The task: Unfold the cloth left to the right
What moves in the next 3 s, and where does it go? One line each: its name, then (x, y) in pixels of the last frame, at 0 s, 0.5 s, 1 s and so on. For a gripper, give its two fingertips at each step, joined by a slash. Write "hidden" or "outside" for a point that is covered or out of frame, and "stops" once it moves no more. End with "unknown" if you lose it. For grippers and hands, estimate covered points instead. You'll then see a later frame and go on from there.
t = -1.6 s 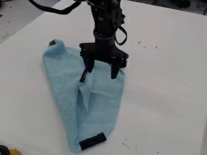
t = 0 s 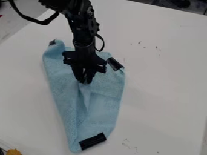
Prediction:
light blue cloth with black taped corners: (85, 91) (83, 92) (81, 93) (78, 94) (72, 95) (66, 97) (60, 98)
black robot gripper: (82, 83)/(89, 83) (63, 83)/(69, 83) (45, 83)/(49, 84) (30, 83)/(34, 84) outside outside outside

